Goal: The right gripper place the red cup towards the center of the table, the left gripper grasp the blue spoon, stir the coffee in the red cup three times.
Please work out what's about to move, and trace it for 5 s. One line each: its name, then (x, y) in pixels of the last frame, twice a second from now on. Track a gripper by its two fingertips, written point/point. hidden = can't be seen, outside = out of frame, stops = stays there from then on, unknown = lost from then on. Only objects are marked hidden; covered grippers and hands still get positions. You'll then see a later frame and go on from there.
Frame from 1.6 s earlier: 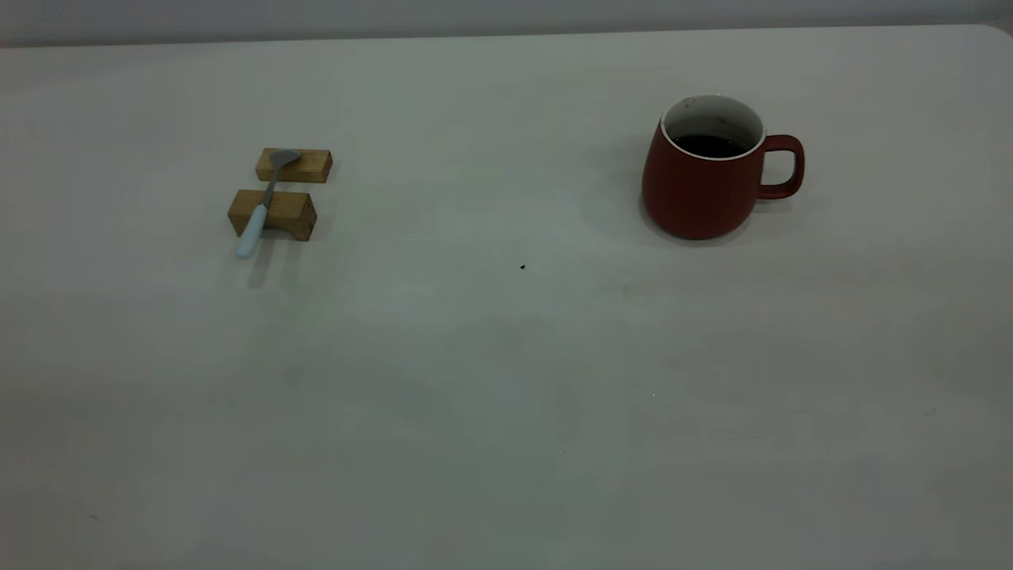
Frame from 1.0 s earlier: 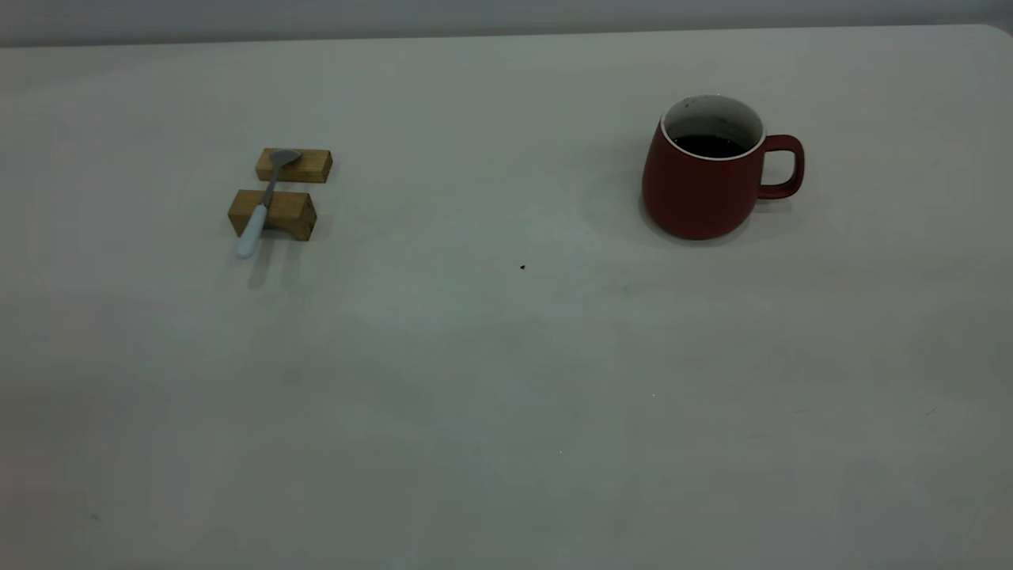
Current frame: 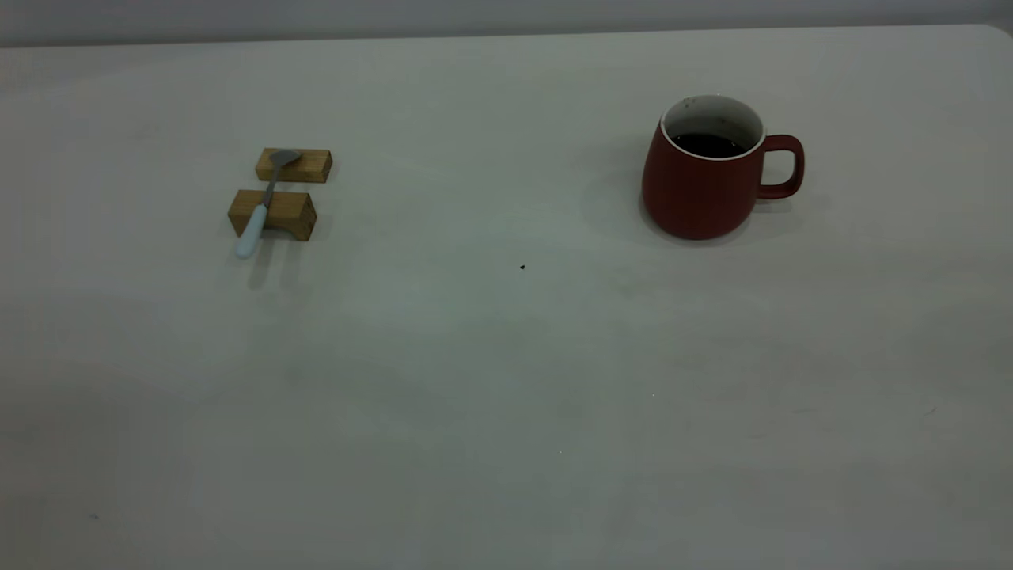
red cup of coffee: (712, 168) (712, 168) (712, 168) (712, 168) (709, 167) (703, 166) (630, 156) (547, 145) (502, 141) stops
robot's right gripper: outside outside (1004, 62)/outside (880, 120)/(912, 70) (829, 186)/(853, 136) (768, 200)/(790, 148) (675, 199)/(693, 143) (586, 179)/(606, 123) (531, 202)/(547, 143) (598, 157)/(627, 107) (831, 44)/(897, 50)

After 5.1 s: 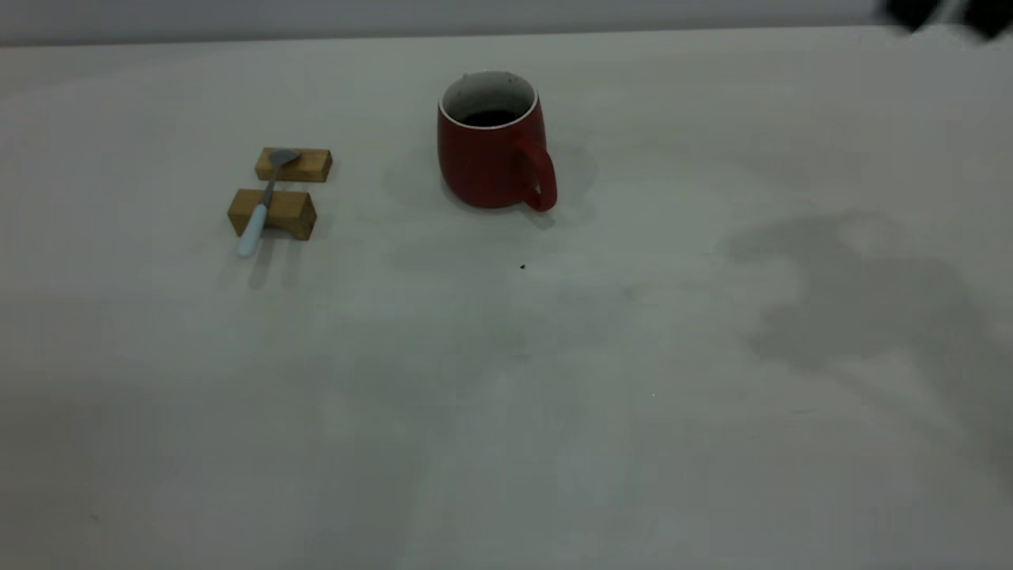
robot's left gripper: outside outside outside outside outside outside outside outside/(41, 115) (194, 183)/(251, 179) (223, 213)/(280, 213) (221, 226)/(277, 227)
robot's right gripper: (895, 18)/(966, 29) outside outside outside outside stops

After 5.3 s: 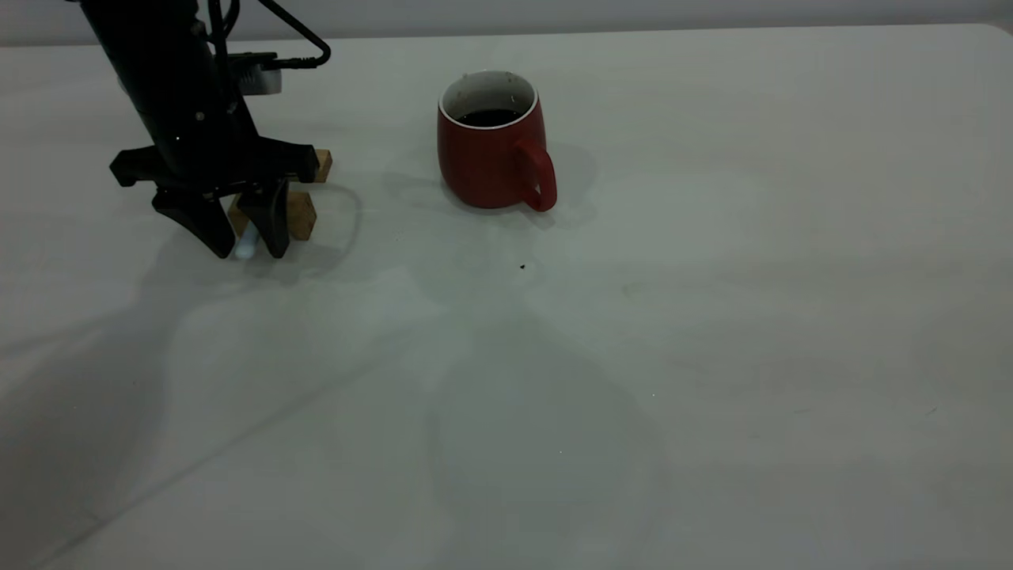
blue-handled spoon: (264, 203) (265, 200) (282, 131) (348, 90) (415, 48) (479, 10) (503, 50) (514, 69) (516, 73) (522, 73) (535, 66)
robot's left gripper: (229, 250)/(284, 251) (244, 247)/(280, 248) (293, 152)/(307, 149) (471, 5)/outside outside outside (555, 30)/(548, 24) (518, 46)/(511, 39) (586, 47)/(580, 41) (528, 74)/(523, 68) (569, 43)/(564, 37)

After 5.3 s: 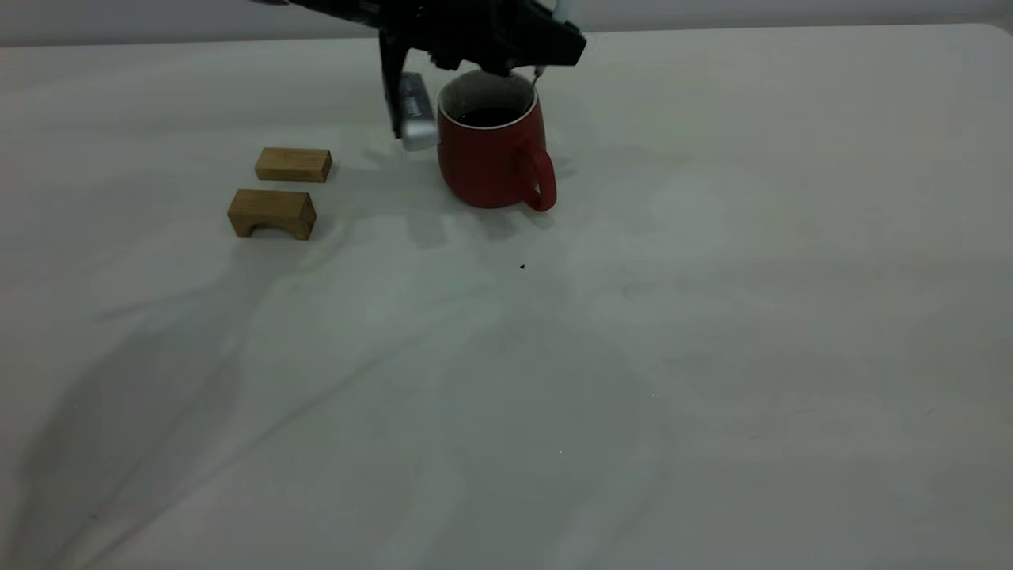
blue-handled spoon: (543, 62) (534, 57) (518, 64) (499, 78) (509, 89) (522, 101) stops
robot's left gripper: (577, 64)/(574, 58) (528, 43)/(523, 36) (580, 94)/(577, 87) (531, 80)/(528, 73) (529, 99)/(527, 87) (438, 128)/(482, 76) outside outside outside outside outside

